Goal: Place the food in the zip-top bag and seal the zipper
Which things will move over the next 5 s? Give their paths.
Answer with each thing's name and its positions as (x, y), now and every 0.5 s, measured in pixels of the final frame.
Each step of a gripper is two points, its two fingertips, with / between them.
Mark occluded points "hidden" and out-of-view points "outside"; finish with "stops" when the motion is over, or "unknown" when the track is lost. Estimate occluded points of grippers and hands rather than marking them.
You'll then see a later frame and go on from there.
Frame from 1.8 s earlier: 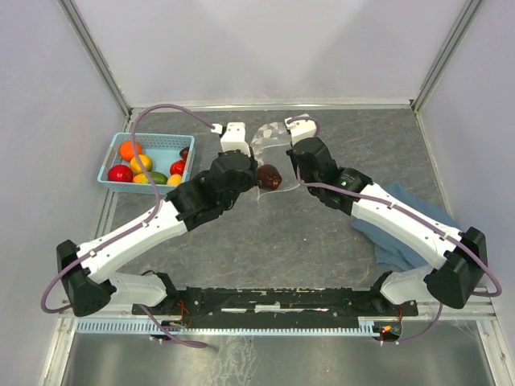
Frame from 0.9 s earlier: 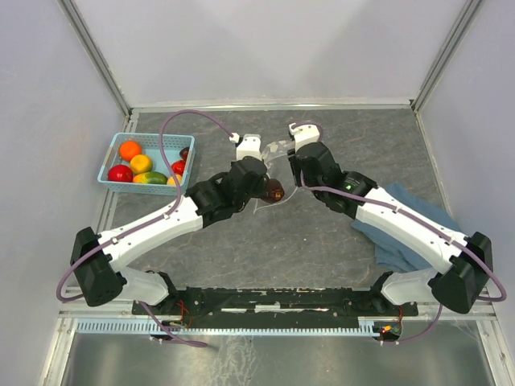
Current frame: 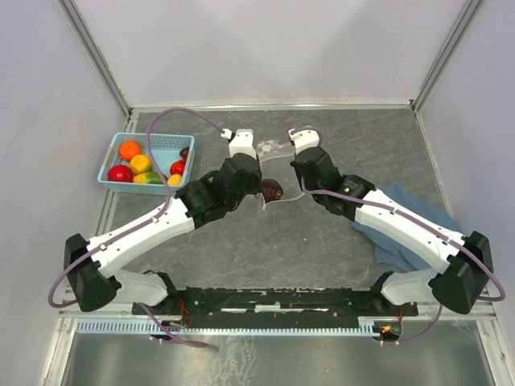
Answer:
clear zip-top bag: (279, 173) (283, 172) (286, 171) (289, 176) (289, 183) (288, 185) stops
dark maroon round fruit: (271, 191) (282, 187) (293, 183) (298, 186) (297, 188) stops
red-orange glossy fruit: (179, 168) hidden hidden (179, 168) (179, 168) (178, 168) (177, 169) (178, 171) (177, 168) (177, 160) (209, 171)
robot's left gripper: (260, 173)/(260, 173) (263, 174)/(274, 174) (221, 161)/(241, 157) (178, 168)/(198, 158) (157, 169)/(176, 157) (163, 165)/(181, 156) (171, 176)/(188, 167) (176, 178)/(190, 170) (173, 172)/(187, 164) (171, 162)/(186, 154) (203, 175)/(218, 169)
robot's right gripper: (305, 169)/(305, 169) (302, 161)/(302, 161) (300, 156)/(300, 156) (304, 155)/(304, 155) (298, 161)/(298, 161) (295, 164)/(295, 164) (294, 164)/(294, 164) (293, 165)/(293, 165) (293, 165)/(293, 165) (288, 167)/(288, 167) (280, 166)/(280, 166)

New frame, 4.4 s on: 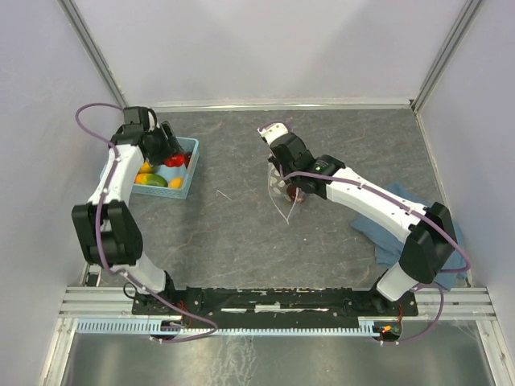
clear zip-top bag: (286, 186) (285, 186) (283, 188) (281, 189) (280, 189) (279, 189) (281, 183) (268, 182) (261, 186) (262, 188) (263, 190)
dark maroon round fruit: (296, 191) (295, 191) (292, 192) (288, 192) (287, 193) (286, 193) (285, 195) (271, 193) (267, 198) stops
red-orange glossy fruit: (174, 158) (205, 170) (234, 182) (262, 194) (262, 196) (258, 196) (256, 187) (242, 184) (238, 186) (242, 193) (244, 199)
robot's left gripper: (169, 161)/(185, 153) (200, 175)/(215, 168) (235, 186)/(249, 183) (259, 196)/(272, 195) (254, 199)/(267, 196) (251, 198)/(265, 195) (248, 189)/(263, 185) (235, 192)/(252, 187) (229, 191)/(246, 187) (238, 195)/(254, 194) (231, 200)/(247, 200)
robot's right gripper: (289, 167)/(289, 167) (280, 167)/(280, 167) (275, 166)/(275, 166) (270, 169)/(270, 169) (270, 172)/(270, 172) (268, 176)/(268, 176) (264, 177)/(264, 177) (261, 178)/(261, 178) stops

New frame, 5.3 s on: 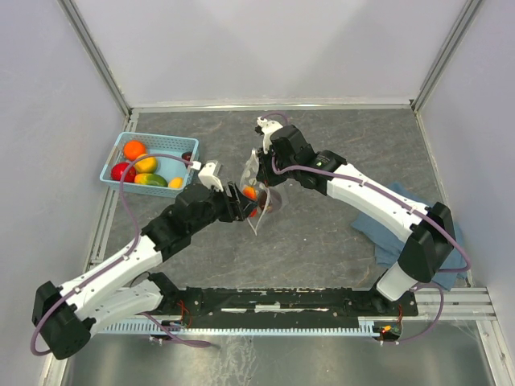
dark maroon round fruit: (270, 200) (271, 200) (273, 200) (271, 199) (271, 201) (270, 201) (271, 202) (272, 203) (273, 203) (269, 203) (256, 206)
red-orange glossy fruit: (249, 201) (253, 199) (259, 197) (251, 200) (251, 192) (251, 187) (251, 193) (252, 203) (253, 205) (252, 203) (247, 192)
robot's left gripper: (242, 202)/(257, 203) (247, 202)/(261, 203) (254, 197)/(267, 199) (241, 202)/(256, 200) (241, 193)/(257, 191) (242, 191)/(258, 188) (239, 188)/(257, 184) (234, 193)/(252, 189) (231, 214)/(241, 212) (239, 215)/(243, 214) (245, 206)/(245, 206)

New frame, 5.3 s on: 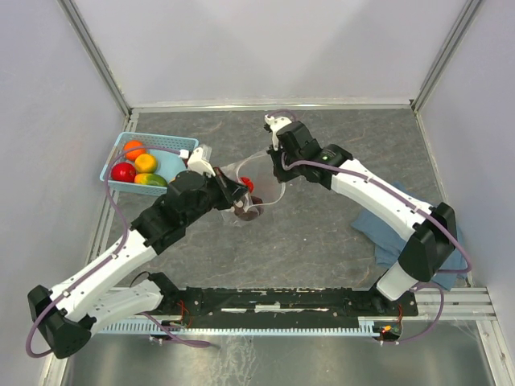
clear zip-top bag: (254, 187) (265, 183) (278, 177) (278, 175) (278, 174) (279, 174) (280, 175) (281, 175) (281, 175) stops
dark maroon round fruit: (249, 207) (265, 200) (284, 190) (286, 189) (287, 187) (288, 188) stops
red-orange glossy fruit: (245, 186) (263, 182) (283, 174) (283, 173) (282, 171) (283, 172) (284, 172) (285, 172) (285, 173) (286, 173) (287, 177)
yellow-green round fruit: (146, 163) (146, 163) (146, 163) hidden hidden (146, 163) (146, 163) (149, 162) (155, 160) (173, 142) (201, 152)
robot's left gripper: (248, 187)/(248, 187) (248, 199)/(248, 199) (245, 193)/(251, 192) (215, 175)/(236, 171) (162, 167)/(184, 155) (140, 161)/(160, 147) (135, 167)/(155, 156) (143, 173)/(161, 163) (149, 169)/(167, 159) (168, 146)/(188, 138) (198, 157)/(218, 151)
robot's right gripper: (275, 173)/(275, 173) (288, 171)/(288, 171) (294, 161)/(294, 161) (295, 157)/(295, 157) (293, 157)/(293, 157) (293, 158)/(293, 158) (295, 158)/(295, 158) (296, 159)/(296, 159) (296, 159)/(296, 159) (297, 159)/(297, 159) (298, 162)/(298, 162)

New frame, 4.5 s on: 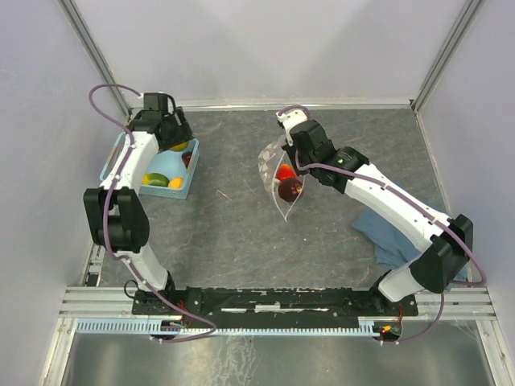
clear zip-top bag: (282, 175) (282, 179) (282, 183) (282, 186) (282, 187) (282, 187) (281, 186) (280, 187) stops
red-orange glossy fruit: (286, 174) (287, 177) (288, 180) (288, 182) (292, 183) (296, 184) (297, 183) (296, 183) stops
yellow-green round fruit: (178, 142) (203, 153) (229, 164) (258, 176) (266, 180) (264, 182) (264, 181) (268, 186) (268, 201) (271, 203) (272, 204)
robot's left gripper: (171, 147)/(191, 138) (199, 158)/(220, 152) (225, 170)/(245, 168) (256, 180)/(274, 184) (276, 188)/(294, 193) (259, 187)/(280, 186) (258, 185)/(279, 183) (260, 186)/(281, 183) (257, 186)/(281, 184) (250, 196)/(272, 194) (252, 217)/(265, 215)
robot's right gripper: (297, 159)/(297, 159) (298, 163)/(298, 163) (289, 168)/(289, 168) (284, 168)/(284, 168) (283, 169)/(283, 169) (281, 170)/(281, 170) (278, 173)/(278, 173) stops

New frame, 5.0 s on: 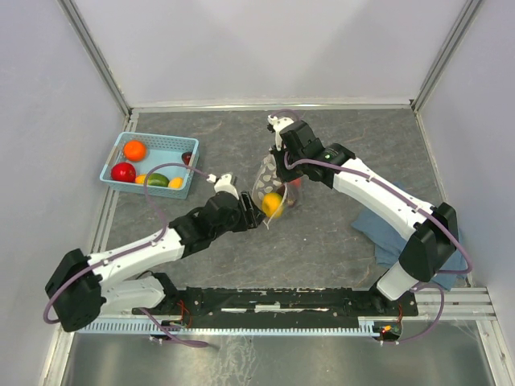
clear zip-top bag: (278, 189) (275, 185) (275, 183) (280, 184) (286, 185) (290, 183) (293, 180) stops
dark maroon round fruit: (286, 195) (282, 194) (281, 194) (286, 195) (292, 197) (293, 196) (293, 195) (292, 195) (295, 195) stops
red-orange glossy fruit: (293, 182) (281, 184) (275, 185) (280, 186) (284, 187) (288, 186) (292, 183) stops
yellow-green round fruit: (272, 204) (275, 200) (279, 193) (285, 181) (291, 169) (294, 165) stops
robot's left gripper: (251, 217)/(264, 214) (263, 216)/(263, 216) (271, 192)/(271, 192) (267, 193)/(267, 193) (265, 199)/(265, 199) (261, 194)/(266, 194) (242, 177)/(260, 176) (181, 163)/(203, 152) (138, 171)/(158, 155) (116, 171)/(134, 154) (116, 181)/(134, 165)
robot's right gripper: (278, 174)/(278, 174) (279, 174)/(279, 174) (293, 165)/(293, 165) (308, 167)/(308, 167) (309, 162)/(309, 162) (312, 158)/(312, 158) (310, 154)/(310, 154) stops

